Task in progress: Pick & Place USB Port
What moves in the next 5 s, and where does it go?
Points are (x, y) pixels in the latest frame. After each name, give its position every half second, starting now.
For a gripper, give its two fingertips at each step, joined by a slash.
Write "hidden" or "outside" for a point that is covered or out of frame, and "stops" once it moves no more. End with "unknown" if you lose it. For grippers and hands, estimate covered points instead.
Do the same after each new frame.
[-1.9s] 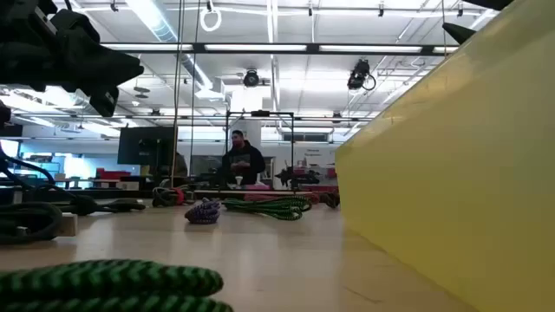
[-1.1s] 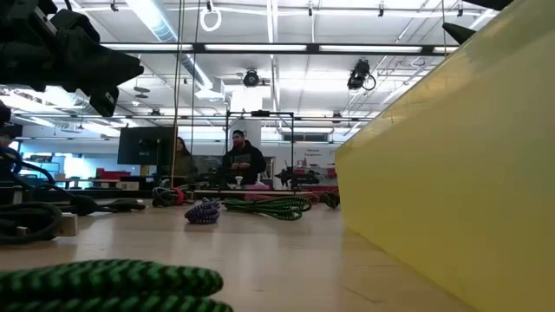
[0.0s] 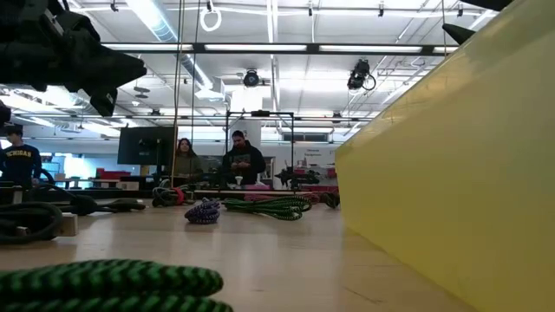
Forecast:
black USB cable with red tie: (172, 197) (172, 197) (172, 197) (172, 197) (171, 196) (179, 177) (227, 91) (265, 20) (275, 12) (325, 12) (375, 13)
robot's left gripper: (146, 73)/(143, 68) (153, 59)/(155, 57) (173, 129)/(175, 129) (172, 177)/(180, 176) (175, 199)/(185, 199) (201, 181)/(203, 180) (274, 45)/(275, 42) outside outside outside (242, 61)/(243, 53)
robot's right gripper: outside/(440, 23) outside/(447, 20) (434, 11)/(425, 39) (424, 39)/(424, 62) (423, 34)/(421, 58) (429, 19)/(420, 46) outside/(417, 8) outside outside outside outside

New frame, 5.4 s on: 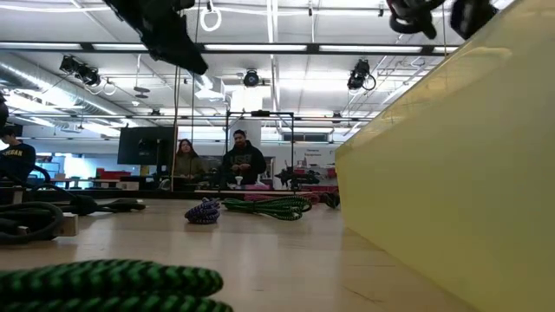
black USB cable with red tie: (415, 13) (437, 47) (443, 43) hidden hidden hidden hidden hidden hidden hidden hidden
bundled black USB cable: (91, 205) (91, 205) (91, 205) (91, 205) (91, 205) (91, 205) (93, 205) (116, 175) hidden hidden hidden
robot's left gripper: (203, 71)/(205, 68) (184, 90)/(187, 87) (176, 105)/(178, 102) (175, 105)/(178, 103) (150, 130)/(154, 126) (84, 184)/(89, 181) (81, 214)/(86, 215) (100, 203)/(101, 203) outside outside outside
robot's right gripper: outside (430, 45)/(430, 46) (453, 48)/(453, 62) (409, 23)/(411, 77) outside/(348, 18) outside outside outside outside outside outside

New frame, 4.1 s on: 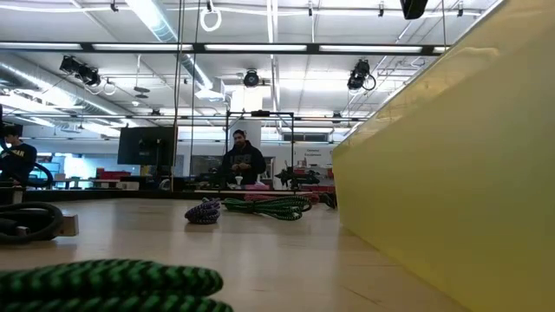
robot's left gripper: outside outside outside outside outside outside outside (206, 5)/outside (206, 5)/outside (206, 7)/outside (89, 94)/(56, 71)
robot's right gripper: outside outside outside outside outside outside outside outside outside outside/(512, 35) outside

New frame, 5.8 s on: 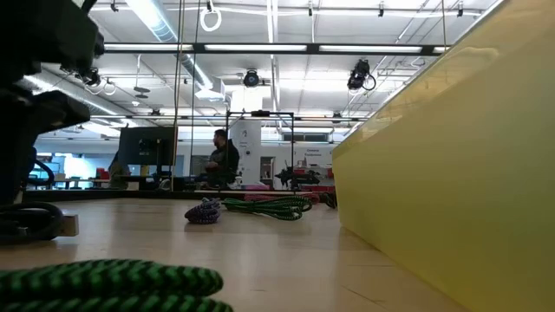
black USB cable with silver plug: (28, 223) (48, 216) hidden hidden hidden hidden hidden hidden hidden hidden hidden
robot's left gripper: (1, 205)/outside outside (145, 70)/(145, 70) outside outside outside outside outside outside (212, 27)/(209, 17) (213, 29)/(210, 19)

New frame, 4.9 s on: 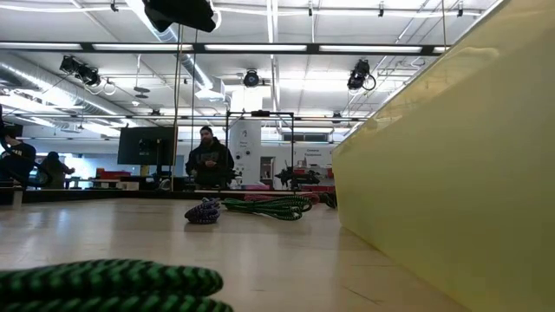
robot's left gripper: (213, 29)/(210, 19) (210, 33)/(207, 24) (190, 76)/(187, 74) (191, 77)/(188, 75) (192, 76)/(187, 75) (190, 78)/(185, 77) (184, 82)/(179, 81) (179, 83)/(174, 81) (177, 82)/(171, 80) stops
robot's right gripper: outside outside outside (326, 95)/(334, 103) (310, 118)/(314, 117) (320, 154)/(322, 150) (320, 166)/(331, 166) (309, 184)/(326, 188) (309, 185)/(330, 189) (311, 197)/(332, 200) (324, 205)/(327, 205)

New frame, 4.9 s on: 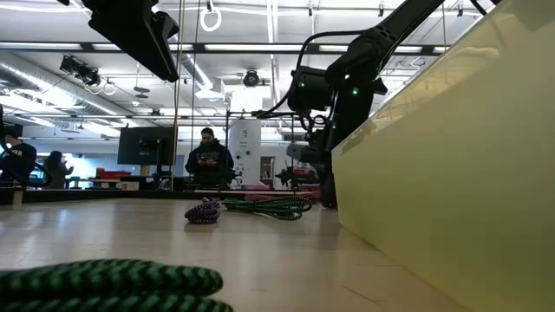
robot's left gripper: (175, 80)/(168, 78) (175, 80)/(168, 78) (173, 81)/(166, 78) (173, 80)/(166, 78) (176, 80)/(169, 79) (178, 80)/(172, 79) (181, 79)/(176, 78) (181, 79)/(176, 78) (166, 86)/(162, 84) (147, 75)/(144, 70) (138, 59)/(134, 53)
robot's right gripper: (324, 205)/(332, 205) (326, 204)/(326, 204) (320, 175)/(321, 175) (316, 177)/(332, 178) (336, 184)/(343, 179) (338, 192)/(338, 186) (348, 209)/(348, 205) (349, 186)/(349, 185) (367, 109)/(367, 109) outside outside

